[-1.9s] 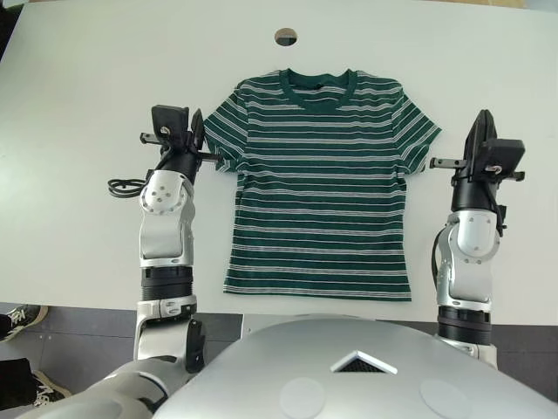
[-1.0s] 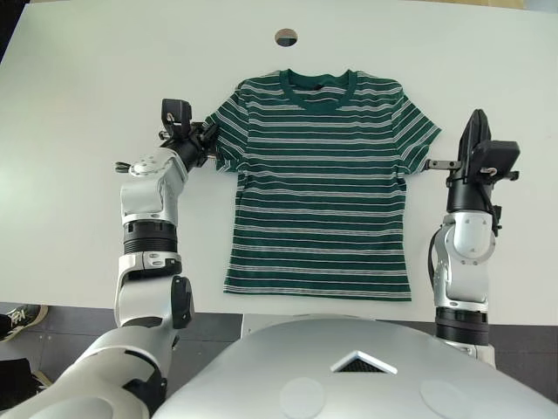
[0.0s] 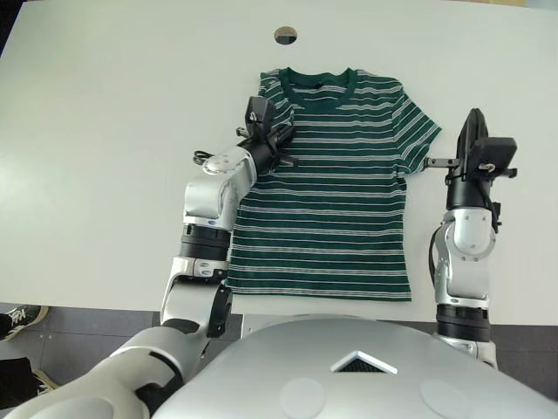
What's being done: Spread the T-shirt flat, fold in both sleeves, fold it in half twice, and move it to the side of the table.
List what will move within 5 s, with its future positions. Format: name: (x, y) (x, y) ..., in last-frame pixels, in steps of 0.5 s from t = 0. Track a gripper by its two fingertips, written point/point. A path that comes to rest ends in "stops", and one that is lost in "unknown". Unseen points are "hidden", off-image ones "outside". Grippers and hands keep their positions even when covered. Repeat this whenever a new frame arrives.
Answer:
left gripper: (292, 127)/(295, 130) (289, 87)/(303, 92) (278, 69)/(297, 74) (273, 69)/(291, 72) (263, 67)/(281, 69) (242, 79)/(259, 84) (221, 192)/(224, 212) (216, 236)/(212, 257) (228, 241)/(226, 257) (240, 247)/(239, 256) (249, 236)/(250, 240)
right gripper: (473, 108)/(478, 108) (439, 127)/(455, 124) (421, 132)/(438, 128) (413, 127)/(418, 124) (348, 136)/(355, 131) (355, 146)/(370, 142) (426, 208)/(422, 236) (406, 243)/(411, 273) (399, 246)/(402, 267) (391, 249)/(392, 261) (386, 237)/(387, 240)

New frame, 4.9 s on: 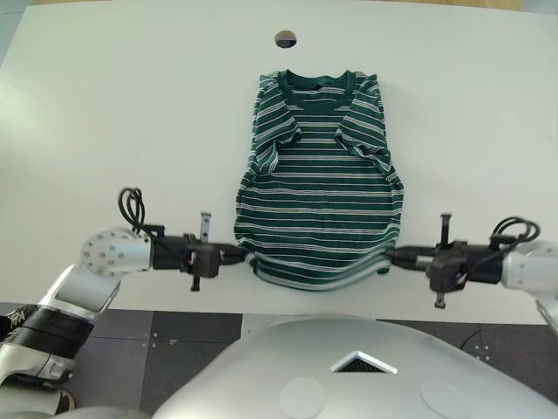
green striped T-shirt: (319, 182) (317, 155) (314, 129) (314, 120) (314, 120) (315, 120) (320, 127) (334, 157) (342, 184) stops
left gripper: (250, 251)/(250, 256) (245, 173)/(248, 179) (240, 95)/(246, 103) (216, 50)/(230, 53) (280, 83)/(283, 86) (302, 130)/(304, 134) (307, 162)/(309, 165) (293, 166)/(294, 169) (283, 162)/(285, 166) (262, 184)/(264, 202) (270, 206)/(269, 227)
right gripper: (385, 252)/(385, 257) (390, 174)/(397, 173) (396, 97)/(410, 89) (386, 49)/(406, 32) (386, 73)/(390, 70) (366, 88)/(368, 84) (367, 114)/(368, 113) (378, 181)/(378, 185) (376, 222)/(376, 226) (413, 201)/(413, 220) (395, 221)/(401, 245)

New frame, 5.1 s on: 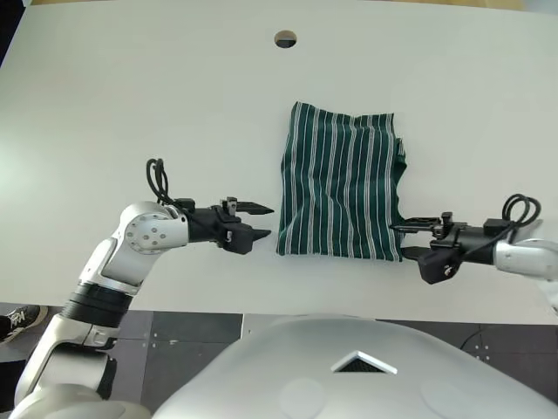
green striped T-shirt: (341, 183) (342, 183) (342, 182) (345, 155) (346, 146) (343, 136) (343, 136) (407, 151) (471, 167) (498, 173) (499, 174)
left gripper: (274, 210)/(271, 231) (299, 232)/(293, 250) (296, 232)/(295, 236) (287, 155)/(289, 162) (295, 115)/(296, 121) (289, 85)/(298, 94) (254, 15)/(263, 19) (246, 20)/(254, 24) (238, 25)/(244, 28) (221, 33)/(227, 36) (205, 57)/(210, 59)
right gripper: (389, 227)/(397, 251) (371, 228)/(382, 248) (373, 230)/(377, 233) (387, 189)/(393, 177) (390, 143)/(395, 135) (392, 130)/(406, 116) (393, 53)/(412, 36) (426, 112)/(437, 100) (459, 170)/(462, 164) (514, 117)/(515, 112) (537, 60)/(540, 56)

